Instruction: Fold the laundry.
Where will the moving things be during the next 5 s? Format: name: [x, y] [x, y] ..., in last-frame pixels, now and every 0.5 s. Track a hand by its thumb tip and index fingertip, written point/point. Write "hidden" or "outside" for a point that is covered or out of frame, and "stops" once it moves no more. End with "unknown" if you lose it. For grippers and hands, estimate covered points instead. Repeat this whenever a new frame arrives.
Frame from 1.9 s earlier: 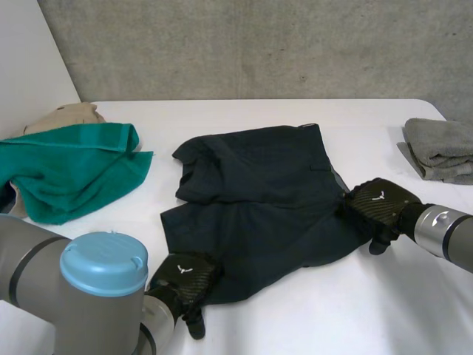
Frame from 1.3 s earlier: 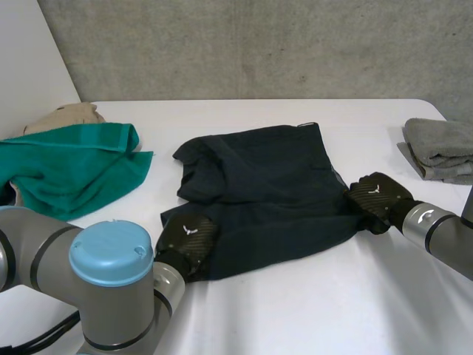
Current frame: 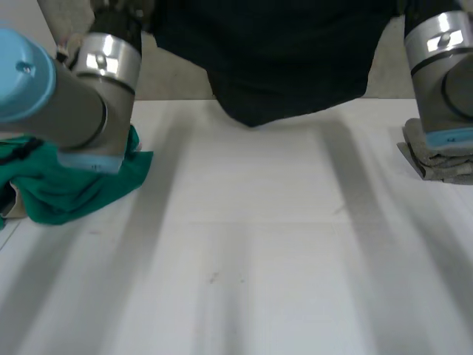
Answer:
dark navy shorts: [273, 46] [268, 174] [263, 229] [263, 229] [261, 228] [260, 228] [266, 221] [271, 216] [276, 193] [279, 193] [280, 193]
left robot hand: [154, 26]/[159, 1] [181, 238]/[200, 194] [176, 297]/[211, 214] [189, 229]/[207, 187] [176, 202]/[188, 169] [169, 228]/[186, 183] [177, 293]/[199, 224] [183, 272]/[201, 222] [194, 162]/[206, 129] [197, 149]/[213, 98] [206, 163]/[223, 105]
right robot hand: [395, 13]/[390, 0] [356, 212]/[336, 181] [386, 274]/[353, 237] [382, 269]/[350, 232] [380, 267]/[348, 230] [379, 264]/[349, 226] [382, 253]/[354, 213] [390, 257]/[358, 215] [361, 178]/[342, 152] [374, 186]/[350, 157] [378, 204]/[359, 175]

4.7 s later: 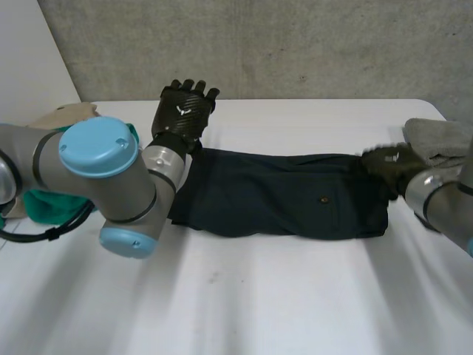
dark navy shorts: [279, 195] [281, 192] [281, 201] [281, 210] [280, 212] [279, 217] [275, 214] [271, 186] [372, 117] [441, 114] [442, 137]
left robot hand: [198, 153]/[216, 91] [211, 170]/[228, 115] [202, 164]/[218, 97] [194, 158]/[208, 79] [242, 177]/[259, 109] [239, 241]/[247, 192] [277, 195]/[318, 122] [281, 183]/[328, 105] [272, 162]/[317, 78] [272, 161]/[317, 74] [192, 145]/[221, 63]
right robot hand: [384, 198]/[355, 166] [373, 209]/[361, 181] [304, 215]/[281, 180] [235, 222]/[201, 179] [335, 181]/[323, 115] [322, 223]/[310, 176] [305, 260]/[284, 200] [298, 206]/[283, 163] outside outside outside

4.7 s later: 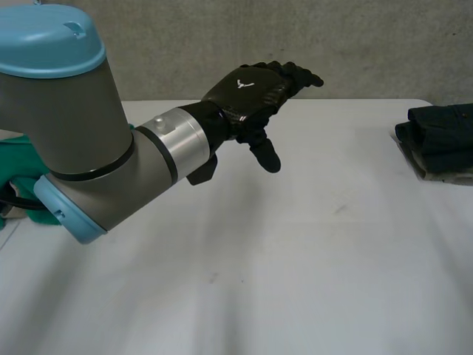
green towel: [72, 170] [72, 170] [75, 169] [81, 100] [281, 213] [278, 212] [289, 192] [297, 178] [299, 174] [302, 169] [296, 167]
left robot hand: [274, 169]/[321, 84] [136, 128]/[154, 49] [70, 135]/[73, 82] [68, 53]/[72, 15] [269, 206]/[292, 146] [182, 206]/[197, 154] [195, 211]/[210, 158] [197, 203]/[211, 154] [183, 176]/[192, 136] [168, 150]/[174, 118] [160, 142]/[165, 115]
right robot hand: outside [334, 153]/[301, 81] [336, 193]/[299, 127] [344, 217]/[307, 155] [391, 186]/[374, 115] [357, 240]/[336, 183] [358, 172]/[338, 131] [367, 127]/[349, 95] [388, 114]/[372, 83] [410, 102]/[394, 70] [416, 111]/[401, 78]

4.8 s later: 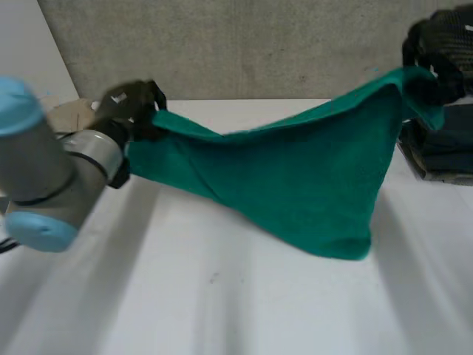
green towel: [303, 166] [286, 169] [269, 171] [251, 173] [255, 174] [254, 172] [257, 172] [268, 172] [268, 120] [264, 96] [263, 164]
left robot hand: [160, 134]/[163, 107] [162, 155]/[168, 126] [164, 176]/[174, 144] [166, 197]/[179, 163] [170, 176]/[182, 141] [169, 173]/[179, 140] [160, 204]/[168, 168] [122, 204]/[132, 165] [107, 105]/[115, 72] [116, 74]/[123, 43] [132, 196]/[145, 164]
right robot hand: [423, 95]/[408, 63] [405, 135]/[390, 101] [388, 176]/[372, 138] [370, 217]/[354, 176] [360, 219]/[346, 179] [357, 203]/[343, 171] [383, 190]/[369, 160] [429, 186]/[410, 155] [447, 90]/[435, 67] [426, 62]/[418, 41] [412, 175]/[392, 147]

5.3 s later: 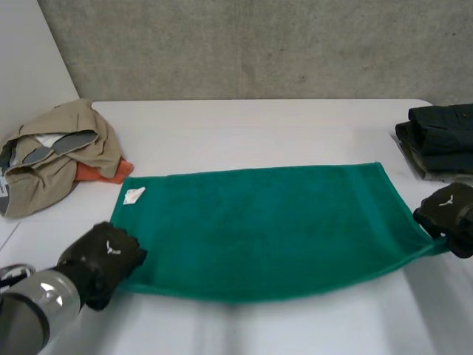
green towel: [266, 231] [266, 214] [267, 200] [269, 201] [292, 207] [288, 213] [264, 216] [257, 220] [237, 226] stops
left robot hand: [122, 287]/[143, 256] [145, 218]/[165, 180] [163, 167]/[182, 121] [159, 188]/[179, 131] [151, 196]/[172, 130] [148, 195]/[170, 125] [154, 195]/[176, 125] [165, 200]/[188, 130] [174, 214]/[192, 143] [199, 249]/[205, 180] [231, 218]/[256, 147]
right robot hand: [451, 248]/[418, 217] [413, 198]/[390, 154] [388, 164]/[373, 113] [411, 194]/[397, 160] [391, 177]/[372, 148] [346, 186]/[318, 144] [323, 222]/[292, 171] [303, 231]/[278, 196] [238, 252]/[206, 209] [270, 243]/[243, 190] [279, 257]/[247, 197]

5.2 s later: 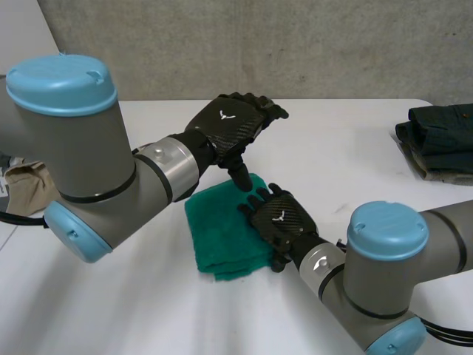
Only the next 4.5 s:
green towel: [236, 227] [236, 207] [236, 188] [362, 92] [448, 101] [448, 125] stops
khaki shorts: [59, 154] [59, 154] [59, 154] [59, 154] [59, 154] [59, 154] [59, 154] [65, 146] [193, 174] [222, 184]
left robot hand: [246, 188]/[286, 115] [241, 182]/[281, 108] [235, 176]/[276, 101] [225, 159]/[265, 81] [228, 167]/[269, 88] [157, 153]/[187, 77] [33, 120]/[44, 48] [64, 142]/[67, 112] [234, 172]/[247, 136] [176, 151]/[191, 93]
right robot hand: [276, 268]/[241, 208] [270, 231]/[241, 182] [263, 194]/[241, 157] outside outside outside [336, 155]/[305, 87] [338, 233]/[302, 172] [365, 213]/[336, 146] [346, 222]/[320, 154]

